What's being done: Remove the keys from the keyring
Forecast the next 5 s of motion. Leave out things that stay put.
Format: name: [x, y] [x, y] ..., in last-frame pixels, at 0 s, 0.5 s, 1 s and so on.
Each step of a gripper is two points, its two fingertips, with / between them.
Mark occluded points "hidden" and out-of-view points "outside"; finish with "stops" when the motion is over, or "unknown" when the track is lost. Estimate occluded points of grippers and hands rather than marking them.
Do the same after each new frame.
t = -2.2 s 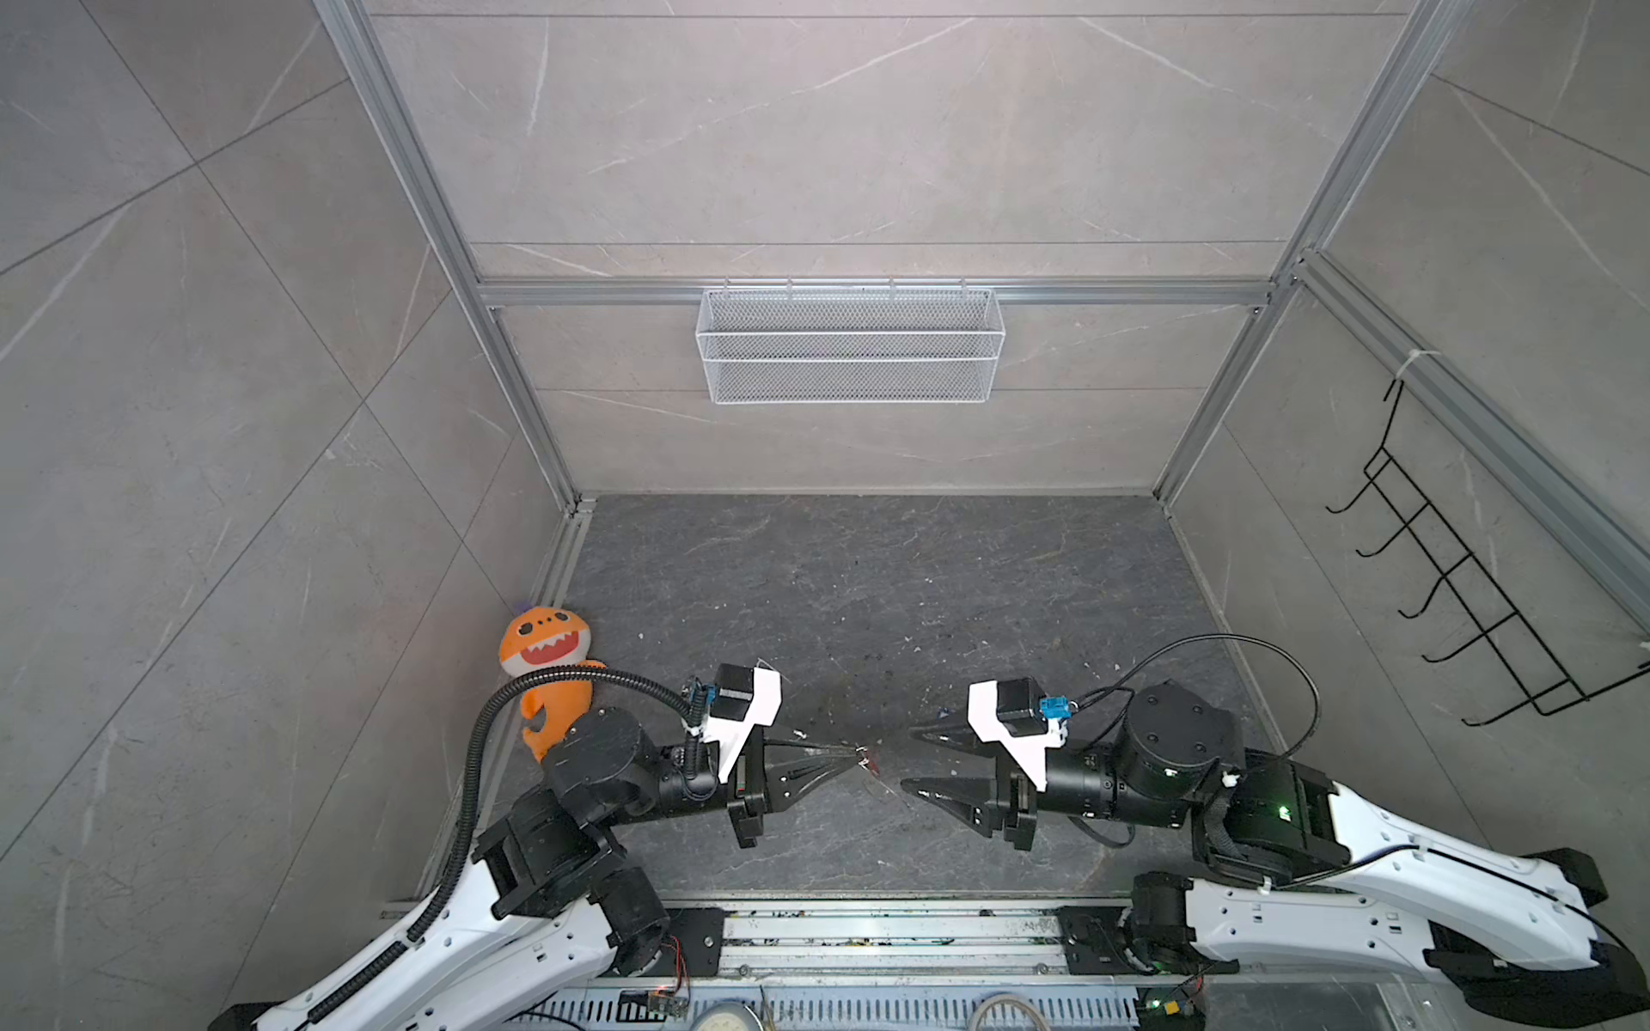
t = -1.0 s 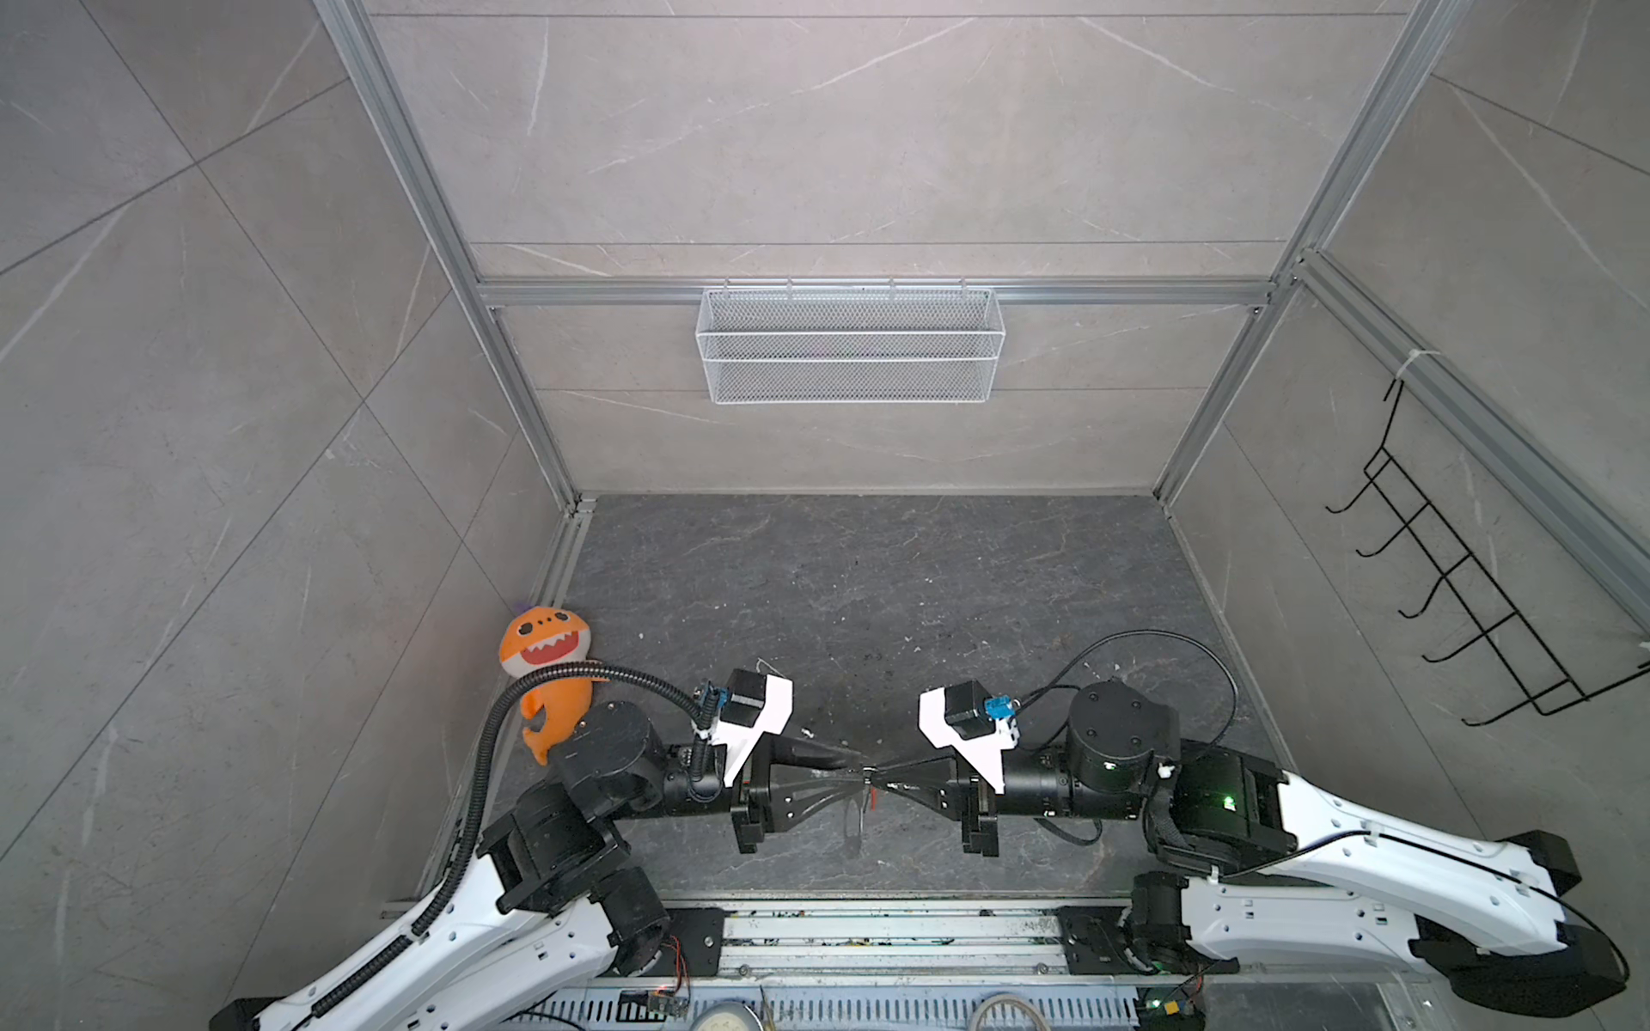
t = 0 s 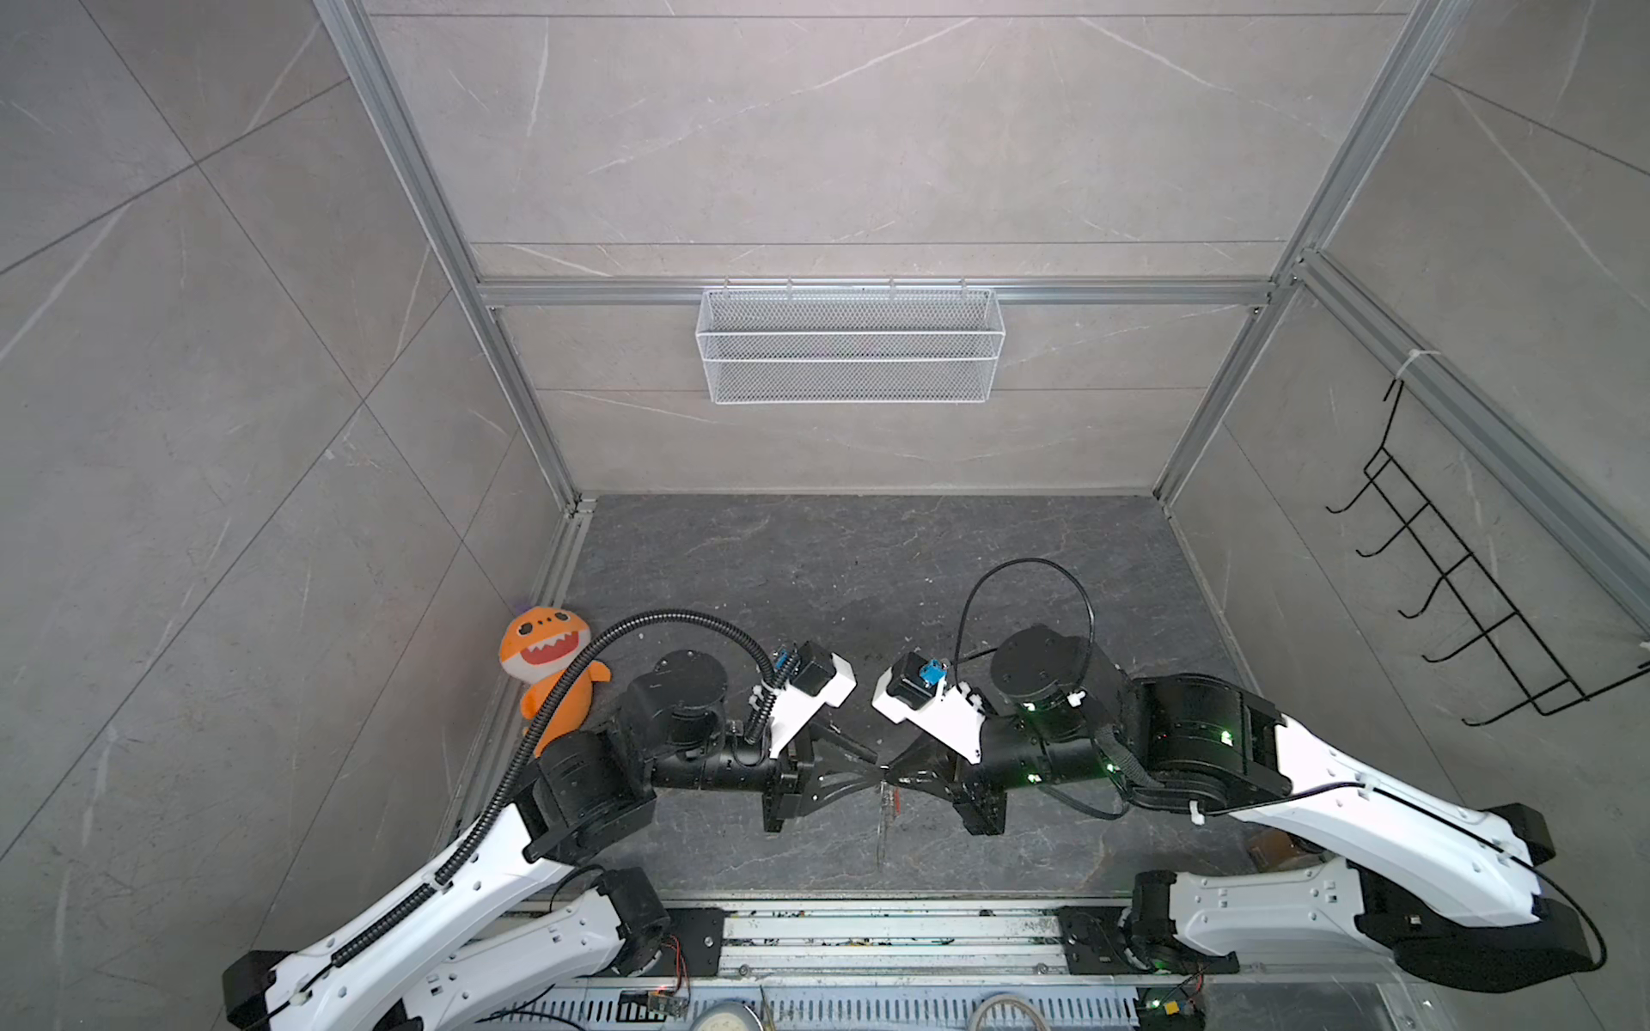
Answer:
robot's right gripper: [888, 775]/[888, 775] [887, 773]/[887, 773] [903, 783]/[909, 745] [878, 794]/[882, 750] [875, 792]/[876, 756] [867, 788]/[867, 773] [873, 781]/[873, 781] [879, 786]/[879, 786] [880, 788]/[880, 787] [877, 786]/[877, 786] [890, 794]/[893, 752]

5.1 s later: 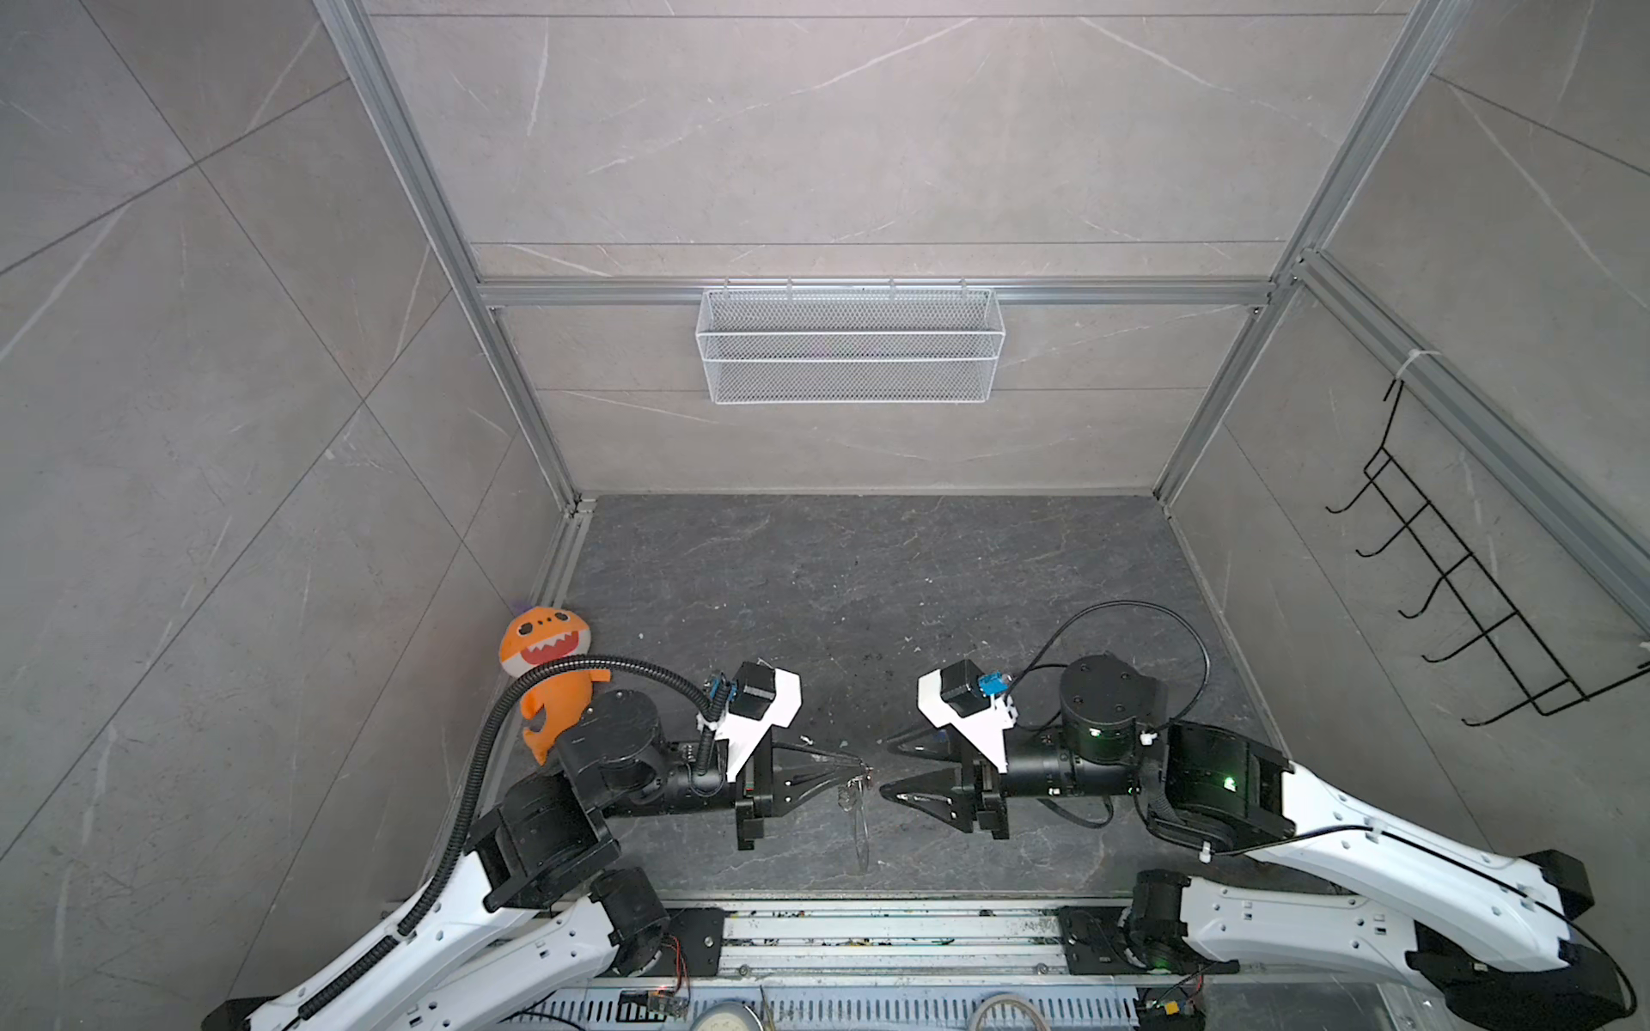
key with red tag: [861, 791] [869, 786] [865, 779] [864, 767] [865, 754] [863, 752] [857, 763] [857, 779] [864, 791] stops
robot's left gripper: [860, 764]/[860, 765] [859, 757]/[860, 758] [855, 749]/[855, 750] [855, 742]/[855, 742] [847, 735]/[848, 736] [843, 729]/[844, 729] [845, 741]/[845, 742] [856, 755]/[856, 755] [858, 758]/[858, 758] stops
robot's right gripper: [881, 791]/[884, 749] [868, 774]/[870, 749] [869, 770]/[869, 754] [860, 779]/[865, 740] [857, 763]/[858, 751] [844, 759]/[844, 759] [850, 786]/[855, 753] [871, 789]/[875, 749] [856, 775]/[858, 758] [855, 773]/[855, 768] [868, 772]/[868, 772]

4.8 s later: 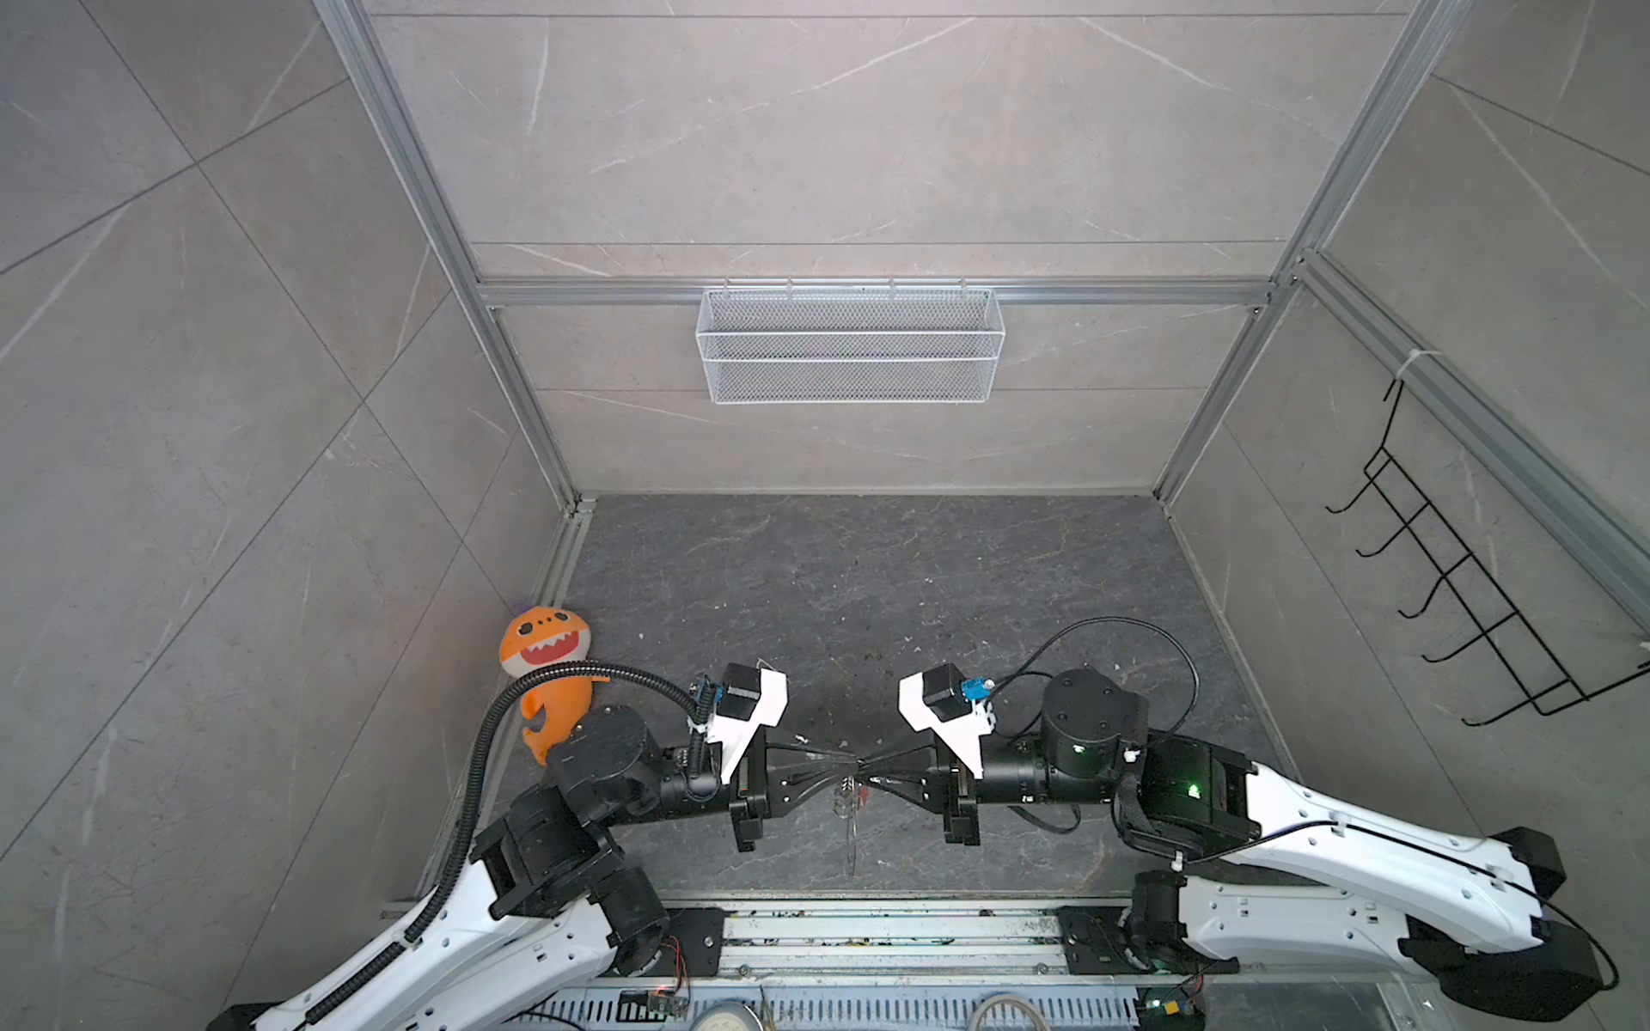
key with red tag: [858, 796] [890, 796] [899, 803] [892, 807] [892, 807] [866, 791] [856, 772] [855, 766] stops
robot's right gripper: [855, 773]/[855, 773] [883, 772]/[883, 772] [886, 785]/[886, 785] [882, 787]/[882, 787] [880, 784]/[880, 784] [883, 775]/[887, 743] [867, 764]/[870, 728] [845, 783]/[847, 743] [872, 777]/[876, 734] [853, 777]/[860, 738] [847, 765]/[848, 758]

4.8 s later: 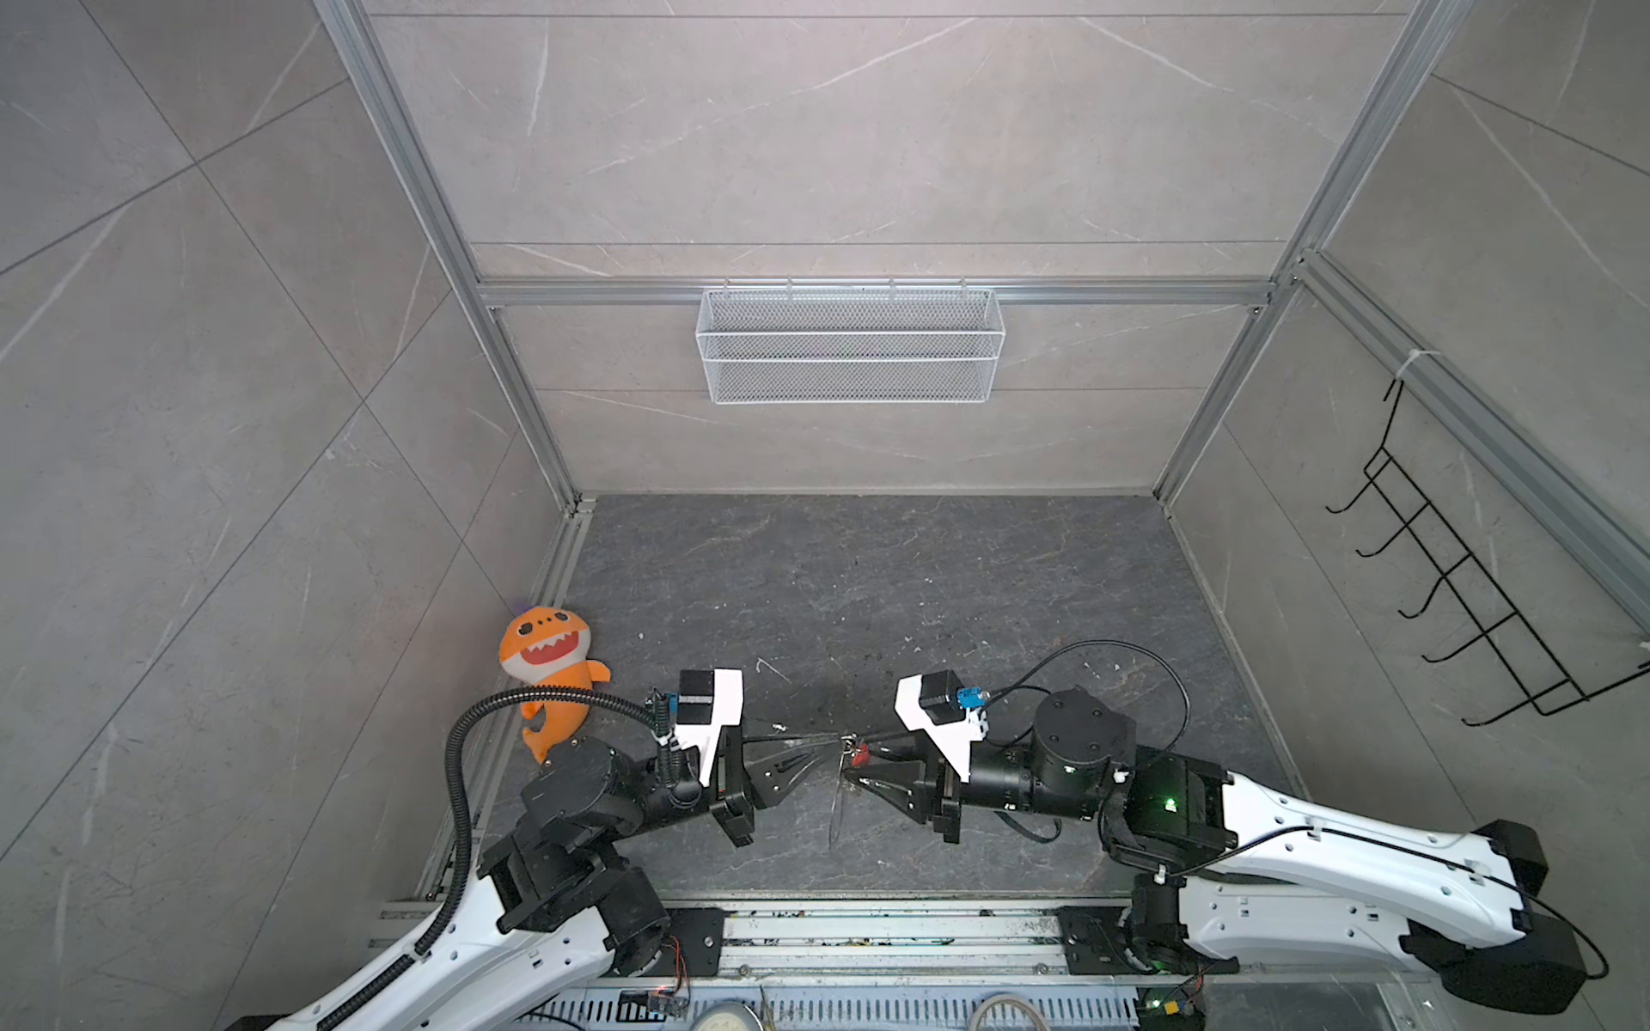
metal keyring plate: [841, 789] [843, 793] [838, 783] [817, 771] [826, 766] [835, 760] [833, 750] [824, 750] [824, 742] stops
key with red tag: [858, 755] [860, 754] [884, 735] [918, 706] [895, 727] [871, 747] [871, 747] [871, 747] hidden hidden hidden
robot's left gripper: [837, 739]/[837, 740] [837, 739]/[837, 739] [837, 738]/[837, 739] [809, 725]/[809, 726] [806, 717]/[807, 717] [808, 710]/[808, 711] [814, 702]/[814, 702] [820, 691]/[820, 691] [823, 687]/[824, 688] [813, 680]/[831, 694] [752, 656]/[801, 696]
robot's right gripper: [845, 773]/[851, 746] [836, 767]/[836, 766] [831, 774]/[831, 773] [910, 711]/[910, 711] [873, 755]/[873, 755] [870, 750]/[891, 740] [889, 698]/[913, 684] [862, 733]/[878, 703] [820, 748]/[845, 712] [837, 724]/[838, 724] [840, 699]/[840, 699]

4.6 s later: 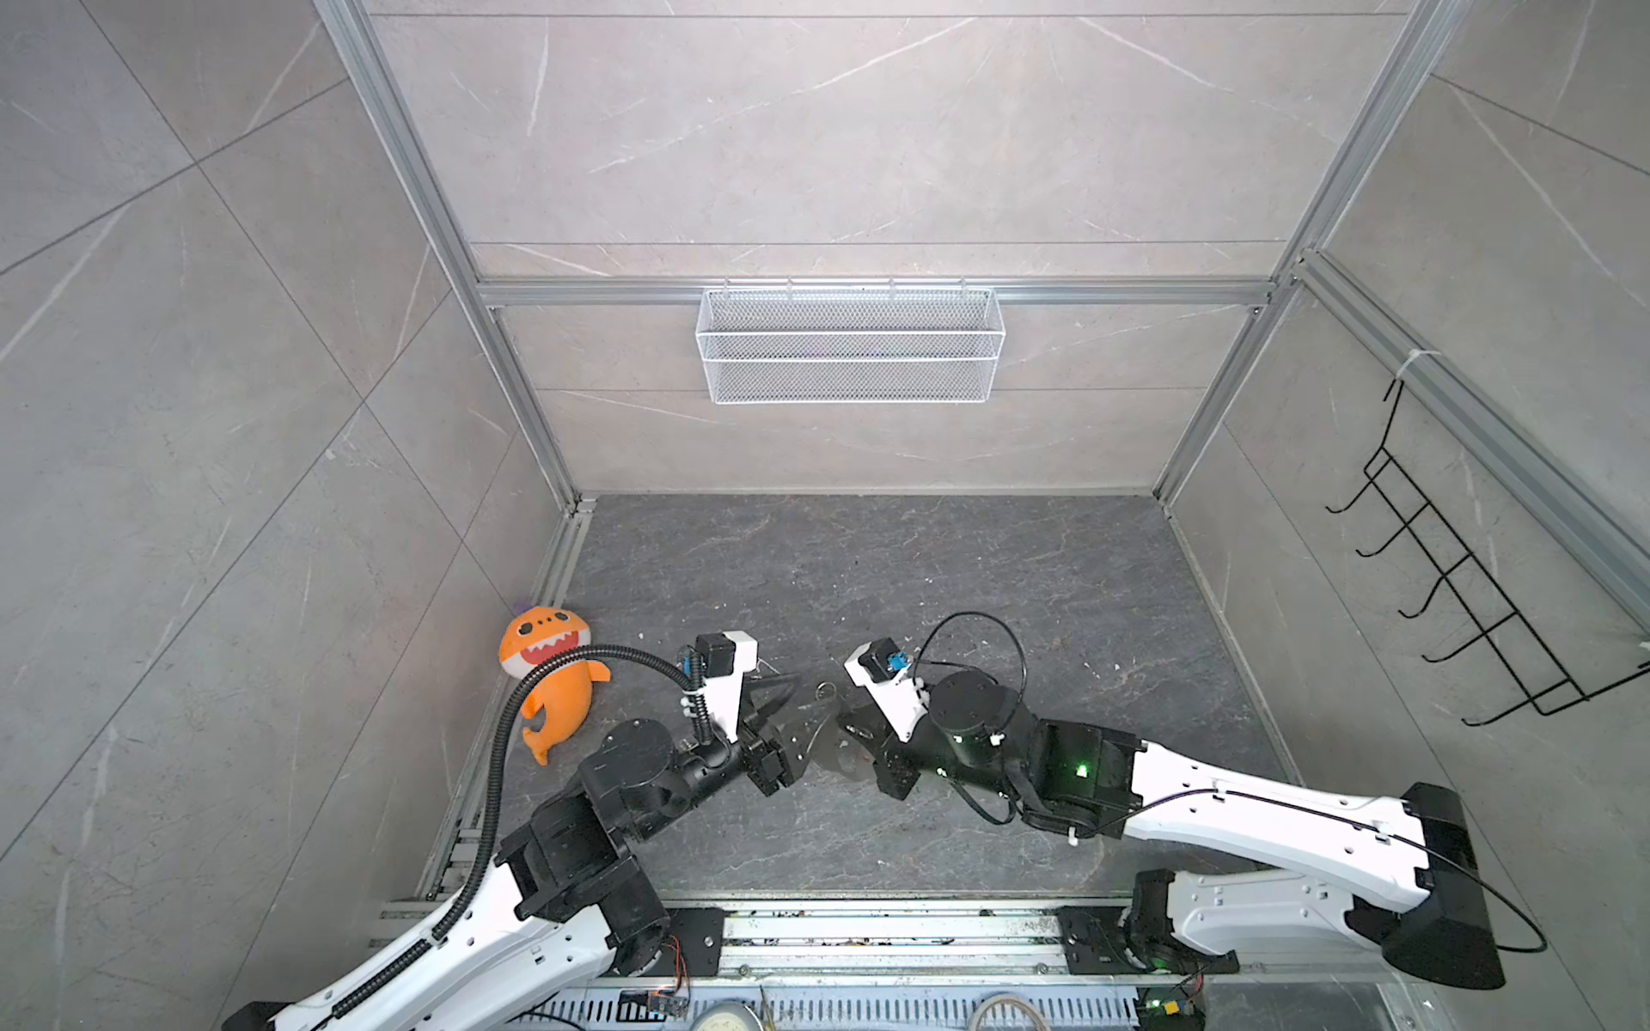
metal keyring plate: [830, 735] [813, 737] [795, 739] stops
robot's left gripper: [803, 674]/[835, 698] [746, 655]/[794, 695] [746, 655]/[793, 696] [752, 660]/[799, 701] [752, 662]/[799, 703] [758, 653]/[817, 679] [697, 620]/[761, 604] [620, 605]/[684, 584] [601, 660]/[662, 643] [615, 646]/[676, 633] [620, 656]/[681, 645]
robot's right gripper: [841, 719]/[841, 719] [828, 704]/[828, 704] [791, 707]/[791, 707] [795, 710]/[799, 708] [802, 706]/[835, 692] [844, 659]/[883, 639] [877, 684]/[924, 657] [895, 675]/[943, 648] [913, 667]/[966, 640] [922, 673]/[976, 646] [961, 653]/[1021, 627]

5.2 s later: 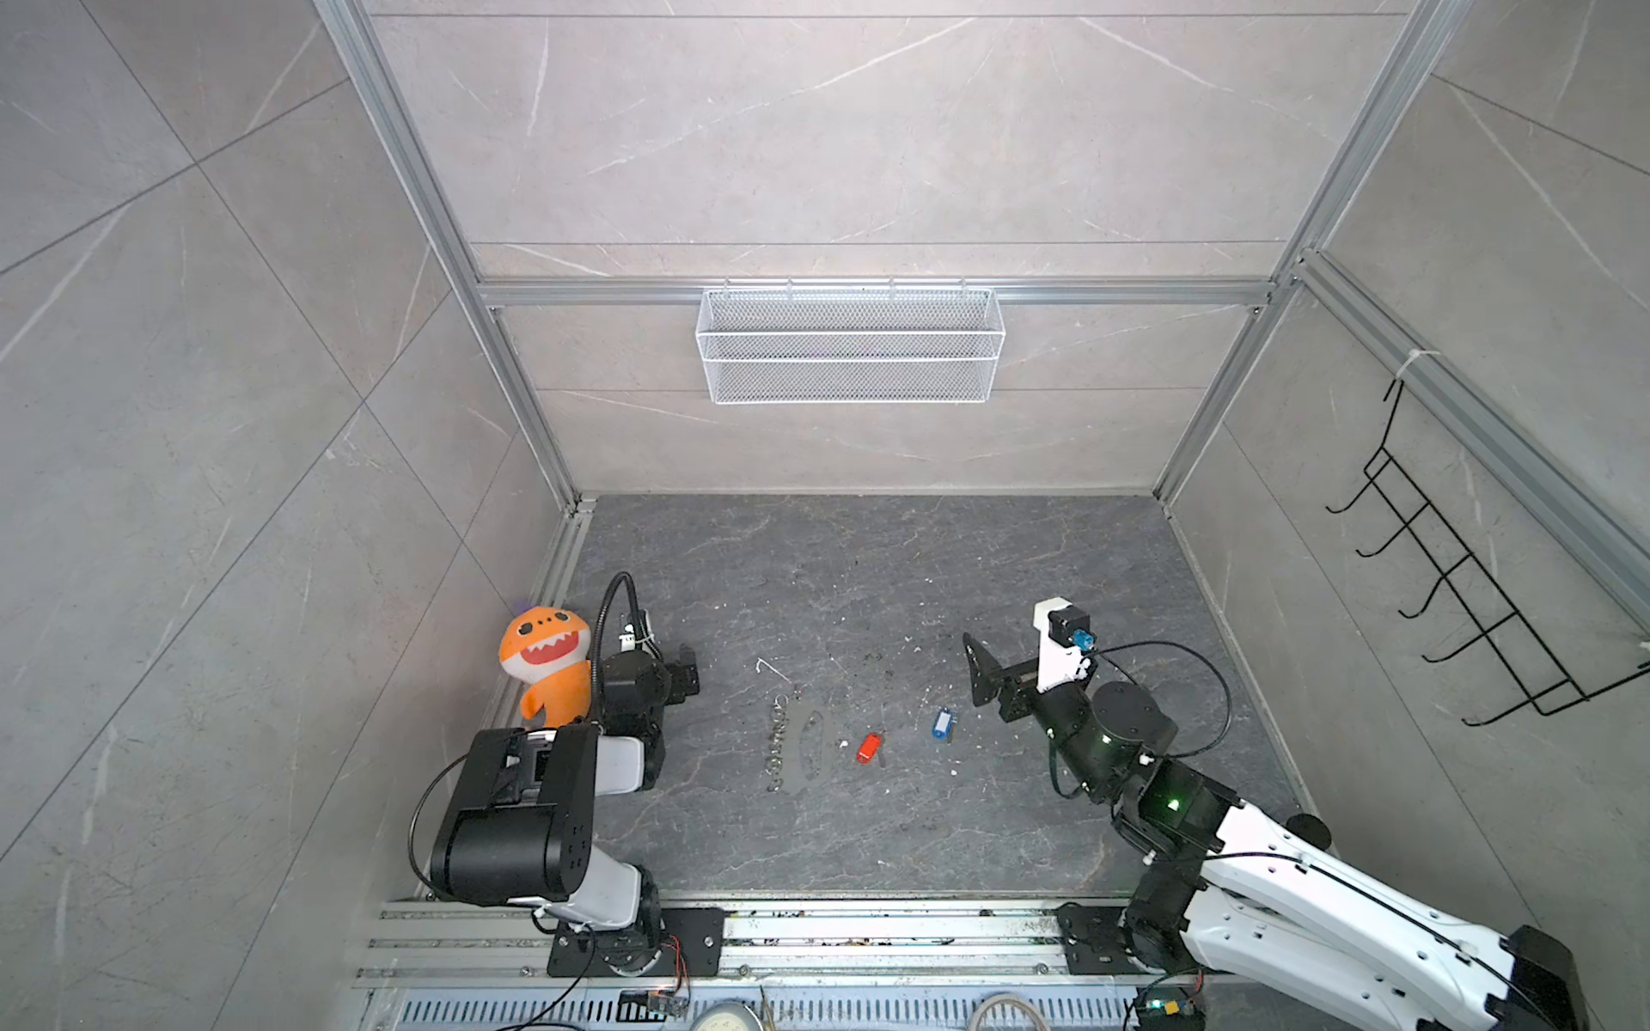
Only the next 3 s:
robot's right gripper: [968, 634]/[1035, 614] [1052, 626]/[1119, 630] [1040, 634]/[1101, 636] stops

